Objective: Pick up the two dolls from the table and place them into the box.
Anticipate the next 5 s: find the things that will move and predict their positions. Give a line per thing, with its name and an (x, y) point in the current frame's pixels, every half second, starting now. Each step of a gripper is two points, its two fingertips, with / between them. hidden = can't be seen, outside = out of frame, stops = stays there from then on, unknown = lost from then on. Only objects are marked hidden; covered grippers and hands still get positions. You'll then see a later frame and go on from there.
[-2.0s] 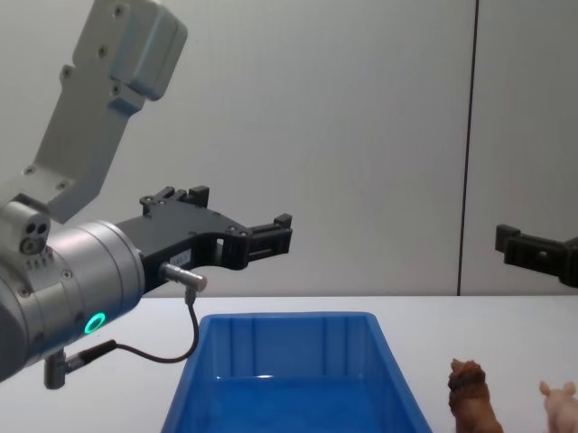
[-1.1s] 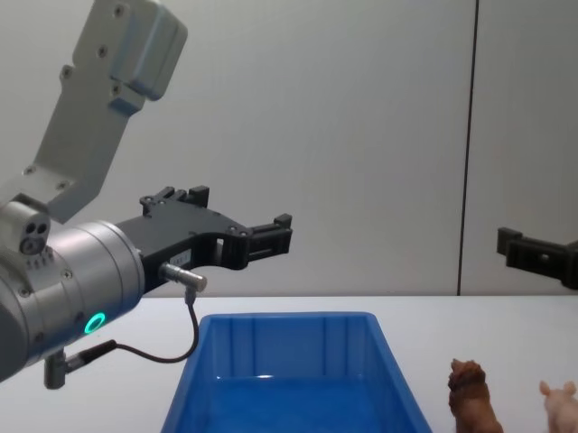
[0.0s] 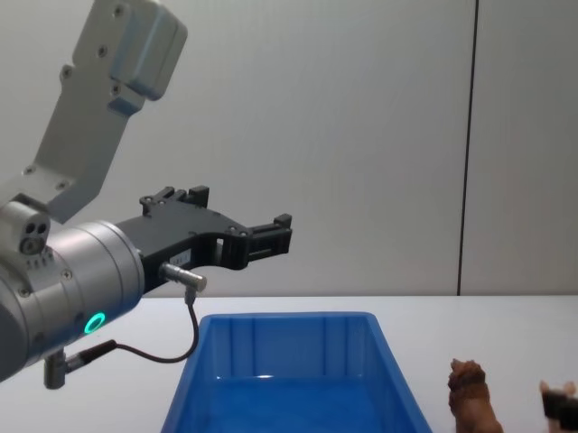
pink toy pig: (564, 415) (564, 415) (559, 406) (539, 357) (477, 295) (378, 316) (268, 421) stops
right gripper: (547, 403)/(576, 380) outside outside (526, 373)/(553, 361) (460, 308)/(486, 297) (370, 309)/(401, 298) (303, 318)/(363, 298) (351, 315)/(415, 293) (404, 338)/(473, 315) (437, 392)/(507, 371) (444, 428)/(515, 423)

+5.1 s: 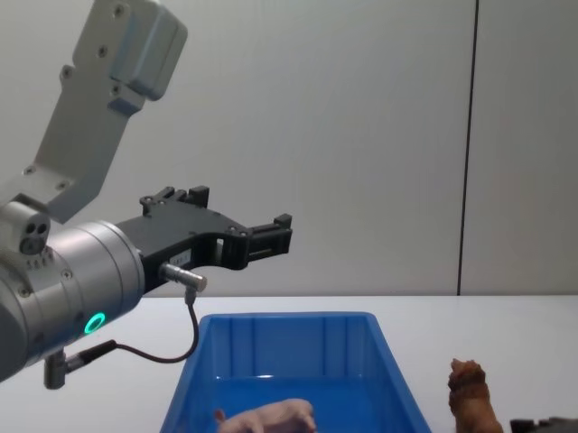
pink toy pig: (268, 421) (268, 421) (268, 421) (266, 424) (262, 427) (259, 431) stops
brown toy lion: (473, 402) (470, 402) (459, 351) (414, 348) (358, 370) (303, 391) stops
left gripper: (201, 195)/(284, 223) (201, 195)/(284, 223) (201, 195)/(284, 223) (201, 195)/(284, 223) (201, 195)/(284, 223) (201, 195)/(284, 223) (199, 196)/(282, 224) (170, 212)/(256, 241) (86, 274)/(181, 296) (35, 357)/(134, 379) outside
right gripper: (444, 431)/(516, 430) (466, 431)/(501, 426) (460, 384)/(486, 373) (422, 350)/(458, 336) (377, 329)/(425, 311) (331, 307)/(391, 287) (393, 319)/(455, 291) (424, 327)/(486, 296) (433, 329)/(495, 298) stops

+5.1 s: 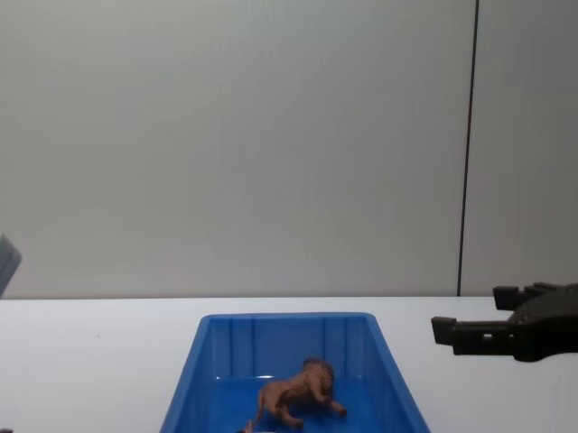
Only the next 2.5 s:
blue ball: hidden hidden (78, 415) (137, 364) (219, 316) (228, 412)
left gripper: outside outside (58, 409)/(110, 423) (114, 356)/(168, 372) (195, 281)/(255, 303) (227, 262)/(307, 291)

